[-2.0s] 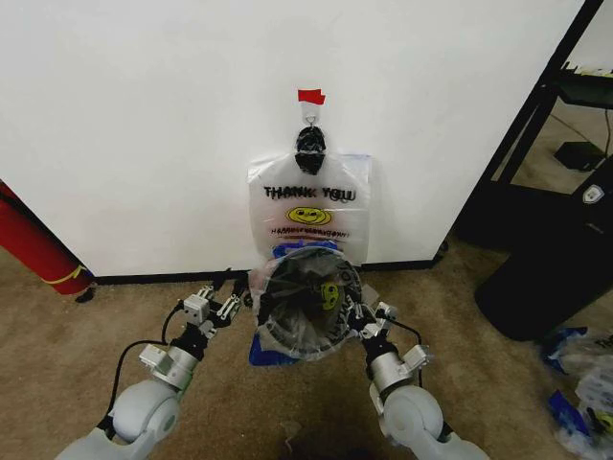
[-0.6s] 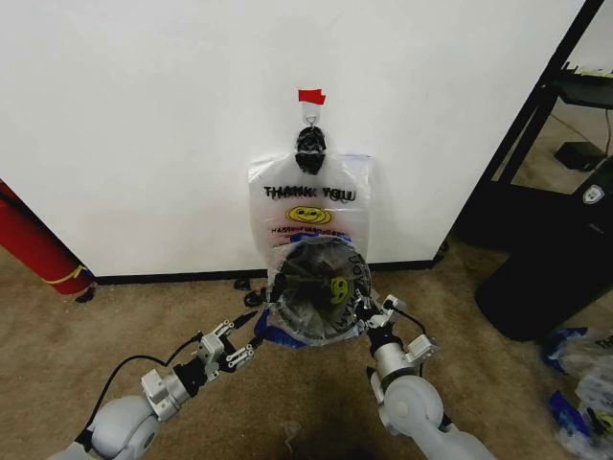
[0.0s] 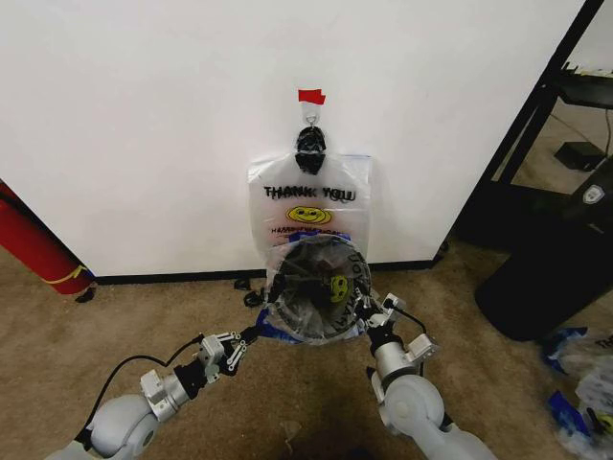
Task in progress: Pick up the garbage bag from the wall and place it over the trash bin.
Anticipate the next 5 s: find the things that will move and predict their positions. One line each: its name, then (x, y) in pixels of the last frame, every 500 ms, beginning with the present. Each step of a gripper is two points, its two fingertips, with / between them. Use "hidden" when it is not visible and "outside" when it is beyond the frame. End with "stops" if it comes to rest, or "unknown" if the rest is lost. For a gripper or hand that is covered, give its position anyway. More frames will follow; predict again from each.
red trash bin: (319, 287) (308, 306) (309, 300) (309, 302) (309, 315) (308, 327) (304, 331) (300, 331) (298, 332) (301, 327) (309, 320)
clear plastic bag with blue tape: (316, 289) (304, 305) (304, 299) (305, 302) (307, 316) (309, 328) (306, 335) (301, 336) (298, 336) (299, 330) (305, 318)
robot's left gripper: (263, 324)/(263, 325) (259, 324)/(259, 324) (254, 322)/(257, 325) (230, 320)/(245, 338) (189, 261)/(221, 273) (240, 272)/(264, 286) (250, 292)/(271, 311) (257, 295)/(268, 305) (253, 297)/(253, 297) (256, 300)/(262, 308) (223, 281)/(244, 297)
robot's right gripper: (355, 281)/(355, 281) (344, 295)/(344, 295) (340, 292)/(340, 292) (346, 287)/(346, 287) (345, 296)/(345, 296) (344, 302)/(344, 302) (341, 303)/(341, 303) (338, 303)/(338, 303) (336, 302)/(336, 302) (340, 298)/(340, 298) (344, 297)/(344, 297)

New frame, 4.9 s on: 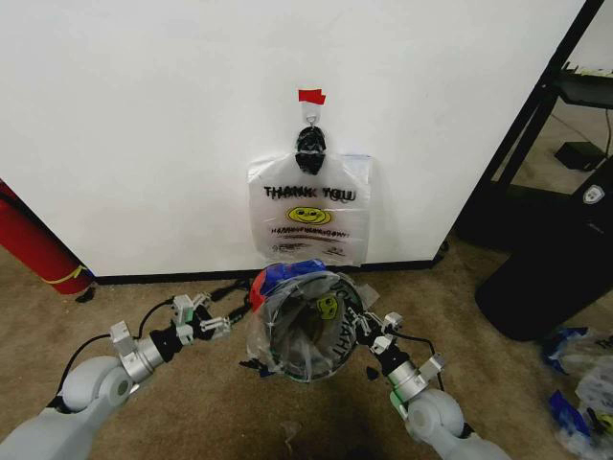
red trash bin: (307, 323) (317, 306) (315, 301) (311, 301) (313, 302) (310, 303) (307, 304) (304, 305) (304, 305) (314, 299) (325, 293)
clear plastic bag with blue tape: (305, 321) (308, 306) (306, 301) (306, 301) (305, 301) (304, 302) (303, 303) (301, 305) (301, 304) (309, 298) (318, 292)
robot's left gripper: (236, 289)/(251, 306) (199, 256)/(235, 268) (226, 278)/(257, 299) (221, 273)/(254, 291) (191, 260)/(231, 268) (212, 252)/(254, 265) (214, 260)/(255, 273) (215, 261)/(257, 273) (205, 265)/(244, 276) (189, 268)/(227, 278) (220, 293)/(251, 319)
robot's right gripper: (345, 297)/(345, 297) (352, 292)/(352, 292) (352, 288)/(352, 288) (348, 289)/(347, 289) (350, 290)/(349, 290) (347, 290)/(347, 290) (344, 292)/(343, 291) (341, 294)/(341, 293) (341, 293)/(341, 293) (350, 287)/(350, 287) (362, 282)/(362, 282)

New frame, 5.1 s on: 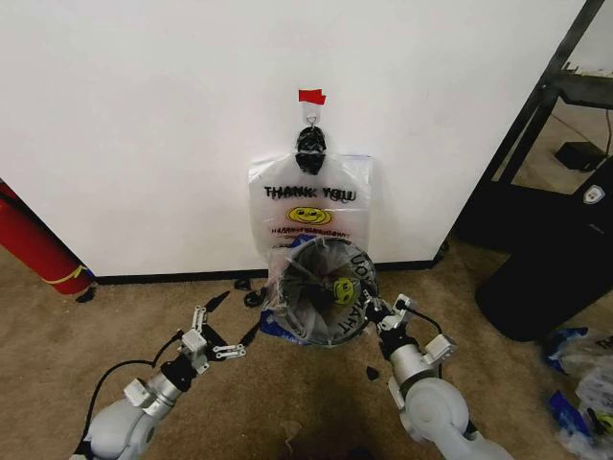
red trash bin: (327, 291) (321, 292) (319, 293) (321, 298) (320, 313) (317, 327) (314, 338) (309, 337) stops
clear plastic bag with blue tape: (320, 290) (315, 292) (315, 292) (315, 299) (314, 316) (313, 329) (311, 340) (308, 338) stops
robot's left gripper: (226, 294)/(256, 321) (235, 291)/(264, 314) (230, 294)/(258, 316) (227, 309)/(250, 340) (201, 315)/(221, 350) (214, 318)/(234, 353) (215, 317)/(236, 352) (214, 308)/(235, 343) (212, 304)/(235, 338) (254, 314)/(286, 342) (261, 331)/(290, 358)
robot's right gripper: (362, 282)/(362, 282) (357, 283)/(357, 283) (352, 285)/(352, 285) (356, 283)/(356, 283) (355, 309)/(354, 309) (349, 333)/(349, 333) (351, 333)/(344, 331) (363, 338)/(340, 332) (376, 337)/(345, 331) (371, 331)/(340, 326) (370, 332)/(339, 327)

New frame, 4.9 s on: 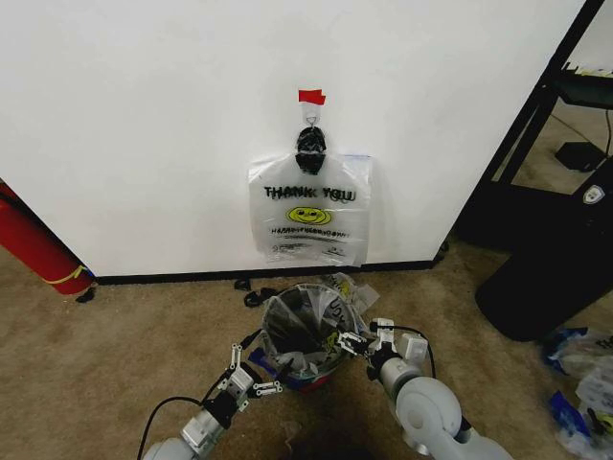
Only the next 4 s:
robot's left gripper: (262, 331)/(291, 358) (260, 331)/(289, 357) (258, 331)/(287, 358) (257, 332)/(287, 358) (257, 333)/(286, 360) (250, 315)/(285, 342) (188, 255)/(234, 266) (178, 251)/(226, 258) (178, 266)/(227, 274)
robot's right gripper: (371, 332)/(340, 327) (373, 331)/(341, 326) (382, 330)/(349, 326) (385, 330)/(351, 326) (389, 322)/(355, 318) (399, 254)/(370, 252) (449, 244)/(404, 264) (464, 288)/(419, 306) (454, 295)/(411, 310)

